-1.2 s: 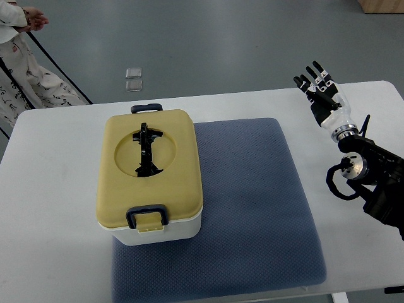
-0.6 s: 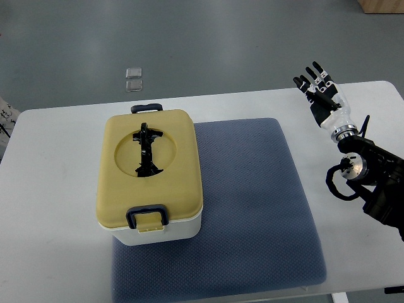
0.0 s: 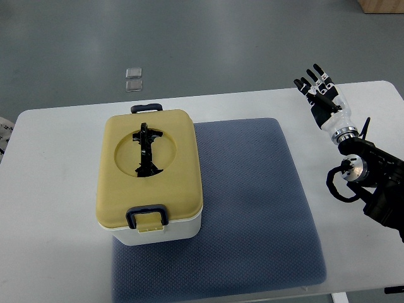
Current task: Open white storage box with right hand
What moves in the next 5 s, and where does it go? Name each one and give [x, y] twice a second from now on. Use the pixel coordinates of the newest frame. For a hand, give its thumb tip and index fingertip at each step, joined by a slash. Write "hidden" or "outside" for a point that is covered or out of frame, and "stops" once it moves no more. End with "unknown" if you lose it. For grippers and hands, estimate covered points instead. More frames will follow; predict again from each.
yellow box lid with black handle: [150, 165] [150, 165] [150, 165] [150, 165] [150, 165] [150, 165] [150, 165] [150, 165] [150, 164] [150, 163] [175, 127]
white and black robot hand: [308, 95]/[295, 81] [295, 67]/[293, 54] [281, 38]/[290, 27] [240, 59]/[225, 38] [193, 92]/[144, 58] [171, 133]/[108, 115] [163, 152]/[110, 146] [156, 156]/[124, 158] [155, 151]/[132, 157] [154, 146]/[136, 154] [182, 106]/[164, 112]

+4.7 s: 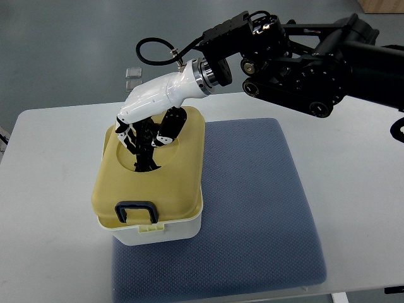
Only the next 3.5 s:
yellow box lid with black handle: [150, 161] [190, 107] [245, 83] [255, 129] [249, 152] [249, 156] [250, 159] [250, 162]
white and black robot hand: [153, 144]/[135, 152] [199, 84]/[181, 87] [258, 62]/[240, 61] [268, 113]/[253, 111] [262, 138]/[248, 134] [265, 113]/[258, 104] [268, 87]/[268, 72] [271, 65]/[277, 47]

